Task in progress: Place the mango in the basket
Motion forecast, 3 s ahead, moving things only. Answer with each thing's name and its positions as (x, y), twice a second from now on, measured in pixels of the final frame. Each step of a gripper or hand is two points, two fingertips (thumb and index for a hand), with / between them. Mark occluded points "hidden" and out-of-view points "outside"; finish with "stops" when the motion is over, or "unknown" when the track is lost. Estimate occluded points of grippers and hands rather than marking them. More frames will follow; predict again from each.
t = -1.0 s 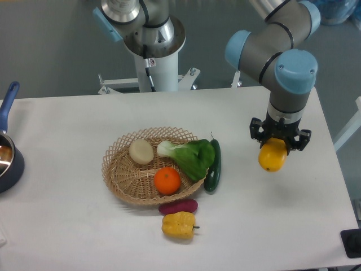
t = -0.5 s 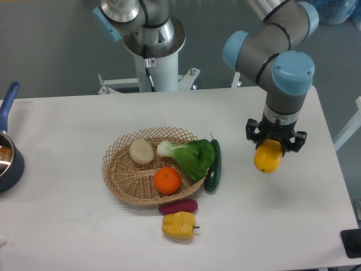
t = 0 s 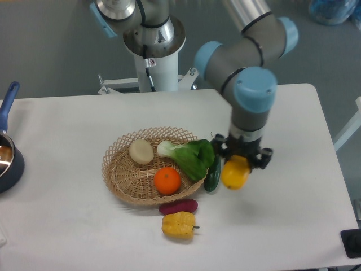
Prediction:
yellow mango: (236, 172) (172, 181) (141, 174) (145, 167) (145, 177) stops
human hand: outside outside outside outside outside (75, 270)/(81, 265) (93, 230)/(101, 210)
gripper: (244, 168)/(237, 166) (176, 179)/(166, 175) (152, 173)/(140, 165) (165, 163)/(149, 154) (179, 159)/(153, 146) (212, 159)/(182, 150) (273, 148)/(242, 138)

